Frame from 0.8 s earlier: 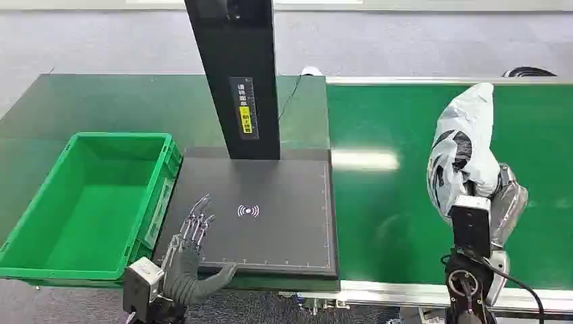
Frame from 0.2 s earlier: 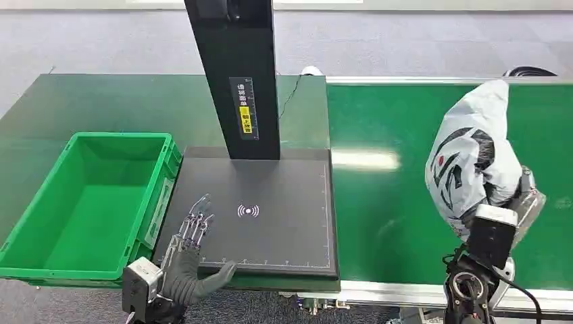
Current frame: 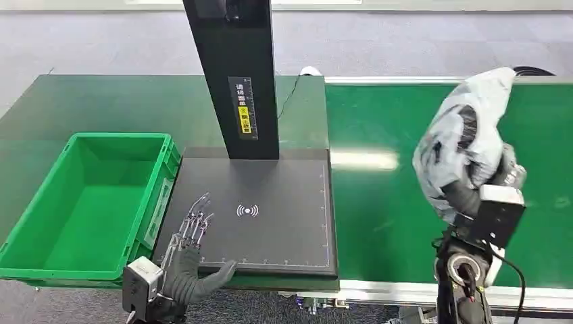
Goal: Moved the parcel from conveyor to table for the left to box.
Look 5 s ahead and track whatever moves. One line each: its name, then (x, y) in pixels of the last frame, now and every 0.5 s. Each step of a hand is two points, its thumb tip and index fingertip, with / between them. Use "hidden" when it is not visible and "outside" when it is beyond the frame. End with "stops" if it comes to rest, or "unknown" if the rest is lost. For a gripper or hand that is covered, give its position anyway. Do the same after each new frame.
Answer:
white plastic parcel with red print: (464, 149) (285, 163) (269, 171) (263, 178) (259, 184) (245, 193) (235, 198) (236, 198) (237, 198) (236, 197) (219, 181)
left robot hand: (234, 263)/(209, 193) (241, 260)/(218, 191) (240, 261)/(220, 192) (239, 260)/(215, 195) (235, 263)/(209, 197) (154, 233)/(83, 198) (169, 198)/(102, 162) (232, 200)/(206, 152) (258, 215)/(257, 173) (255, 208)/(254, 178) (221, 184)/(213, 169)
right robot hand: (447, 186)/(491, 147) (285, 164)/(288, 135) (260, 175)/(268, 148) (255, 164)/(267, 108) (280, 155)/(302, 81) (321, 164)/(355, 86) (347, 174)/(389, 98) (363, 168)/(409, 97) (375, 158)/(421, 92) (373, 159)/(419, 95) (374, 164)/(418, 103)

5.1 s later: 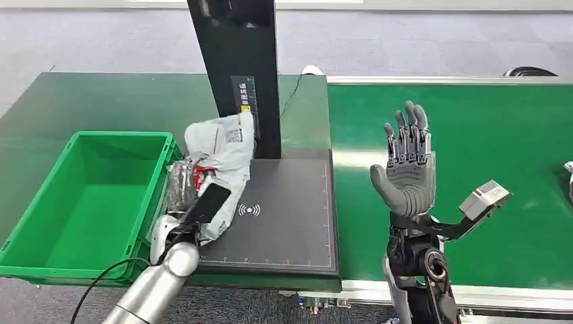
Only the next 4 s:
white plastic parcel with red print: (212, 175) (108, 135) (66, 114) (69, 138) (83, 155) (97, 168) (115, 187) (114, 185) (113, 182)
white plastic parcel with red print: (571, 181) (570, 185) (570, 188) (569, 191) (568, 193) (566, 196) (565, 198) (563, 200) (561, 202)
left robot hand: (208, 176)/(199, 164) (89, 151)/(65, 138) (65, 122)/(43, 105) (78, 131)/(60, 121) (86, 149)/(41, 140) (91, 166)/(12, 157) (91, 181)/(1, 182) (78, 158)/(5, 169) (71, 154)/(30, 139)
right robot hand: (374, 166)/(418, 106) (379, 185)/(423, 127) (378, 187)/(418, 127) (378, 178)/(418, 115) (380, 176)/(422, 115) (381, 178)/(425, 119) (383, 184)/(428, 125) (382, 189)/(428, 125) (381, 182)/(426, 115)

